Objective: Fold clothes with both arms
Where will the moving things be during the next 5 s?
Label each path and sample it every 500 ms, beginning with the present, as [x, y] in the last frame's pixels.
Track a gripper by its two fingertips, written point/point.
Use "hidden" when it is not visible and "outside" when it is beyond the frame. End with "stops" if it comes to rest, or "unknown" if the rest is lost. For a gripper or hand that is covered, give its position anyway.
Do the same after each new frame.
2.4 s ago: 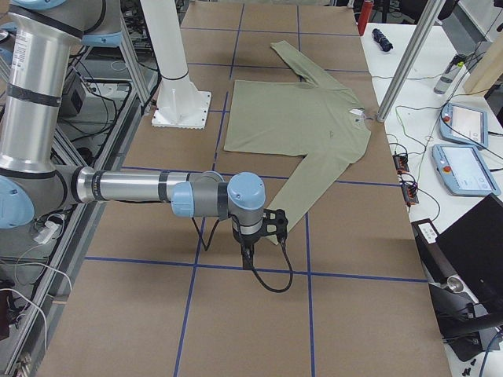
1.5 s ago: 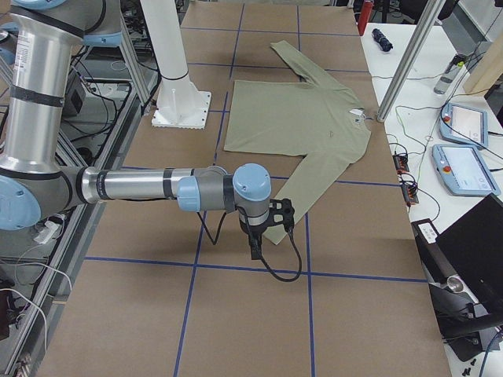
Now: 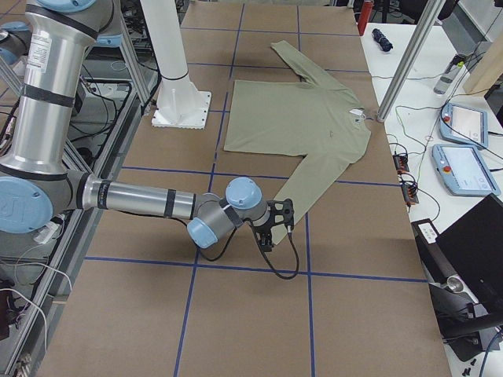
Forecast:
olive green long-sleeve shirt: [299, 127] [299, 127] [299, 127] [299, 127] [299, 126] [299, 126] [299, 123] [299, 120] stops
robot's right gripper: [271, 222]/[271, 245] [271, 227]/[270, 246] [277, 227]/[277, 244] [279, 228]/[278, 245] [279, 232]/[279, 239] [284, 218]/[284, 219] [294, 164]/[294, 164] [307, 101]/[307, 102] [322, 76]/[322, 76] [315, 78]/[315, 78] [316, 78]/[316, 78]

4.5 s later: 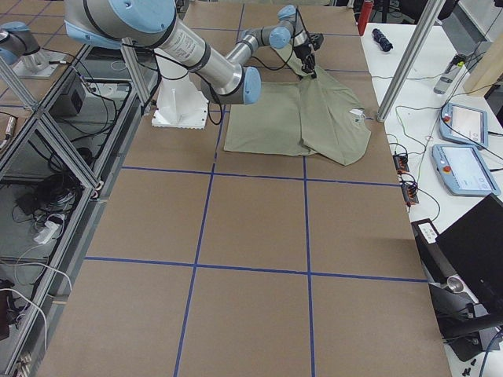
robot's left gripper: outside outside outside outside [298, 1]/[291, 8] [290, 17]/[282, 24] [281, 33]/[273, 40] [276, 40]/[269, 47] [275, 43]/[270, 48] [274, 45]/[272, 47] [280, 45]/[279, 45]
robot's right gripper: [315, 78]/[315, 78] [316, 77]/[316, 78] [320, 75]/[318, 80] [324, 63]/[321, 74] [326, 84]/[328, 97] [324, 135]/[332, 153] [308, 176]/[317, 197] [303, 181]/[311, 203] stops

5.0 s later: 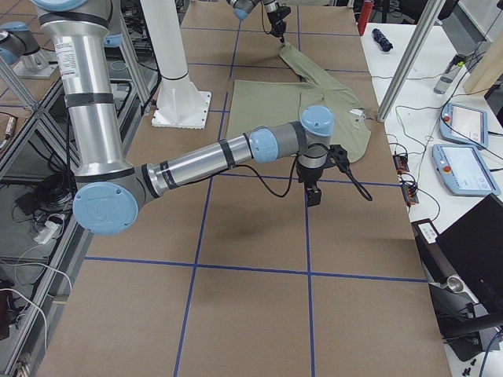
robot's left gripper: [282, 44]/[281, 44] [308, 37]/[307, 38] [325, 44]/[325, 44] [327, 73]/[327, 73] [312, 103]/[312, 103] [305, 114]/[305, 115] [308, 106]/[303, 111] [312, 76]/[306, 83] [313, 51]/[305, 58] [311, 45]/[302, 51] [310, 45]/[301, 51]
robot's right gripper: [302, 183]/[310, 205] [299, 187]/[307, 209] [299, 187]/[307, 209] [300, 187]/[308, 209] [300, 187]/[308, 209] [300, 187]/[308, 209] [304, 177]/[315, 198] [310, 143]/[321, 160] [308, 115]/[315, 129] [310, 111]/[314, 121] [307, 117]/[310, 124]

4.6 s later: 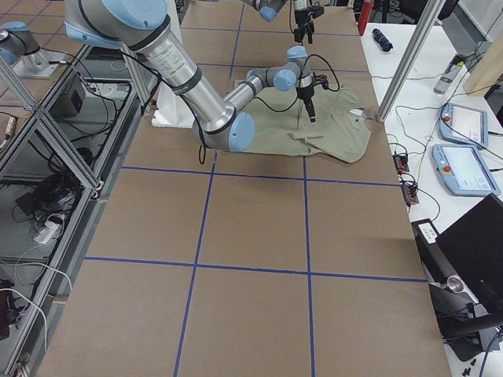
robot's left gripper: [310, 45]/[301, 51] [310, 45]/[301, 51] [310, 45]/[301, 50] [309, 45]/[301, 51] [309, 45]/[301, 51] [309, 45]/[301, 51] [308, 45]/[300, 51] [308, 45]/[300, 51] [307, 45]/[300, 50] [286, 50]/[283, 55] [261, 65]/[261, 66]
robot's right gripper: [310, 113]/[313, 122] [307, 118]/[310, 125] [306, 121]/[308, 127] [306, 124]/[308, 128] [309, 125]/[309, 125] [319, 131]/[319, 131] [320, 143]/[320, 143] [318, 143]/[319, 144] [311, 128]/[316, 139] [289, 124]/[289, 140] [257, 128]/[252, 145]

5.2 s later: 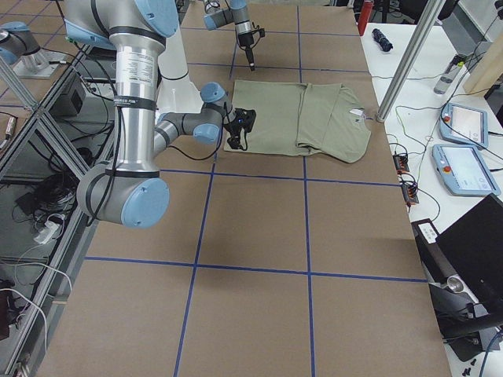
robot's left gripper: [254, 69]/[254, 71] [242, 76]/[243, 78] [240, 79]/[240, 82] [239, 80]/[240, 83] [237, 82]/[238, 84] [237, 84]/[237, 84] [236, 81]/[236, 81] stops
robot's right gripper: [248, 131]/[243, 148] [240, 133]/[234, 150] [240, 133]/[234, 150] [240, 133]/[234, 150] [240, 133]/[234, 151] [240, 133]/[234, 150] [239, 139]/[233, 151] [236, 141]/[229, 153] [234, 139]/[227, 150] [232, 140]/[226, 150] [232, 144]/[228, 150]

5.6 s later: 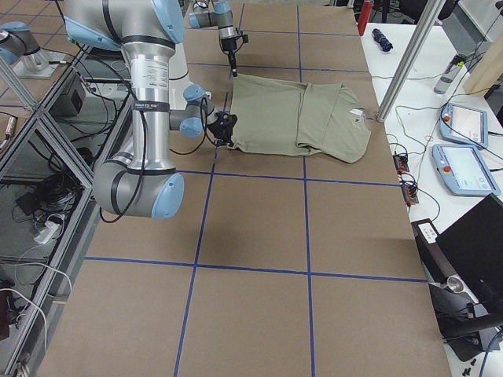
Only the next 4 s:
robot's left gripper: [236, 78]/[236, 78] [231, 58]/[231, 58] [226, 34]/[226, 34] [257, 54]/[257, 54] [286, 57]/[286, 57] [302, 63]/[302, 63] [310, 75]/[310, 75] [309, 75]/[310, 77] [296, 63]/[294, 70]
robot's right gripper: [232, 146]/[232, 146] [224, 121]/[224, 121] [219, 99]/[219, 99] [246, 98]/[246, 98] [282, 108]/[282, 108] [312, 126]/[312, 126] [319, 139]/[319, 139] [318, 138]/[317, 143] [316, 126]/[314, 139]

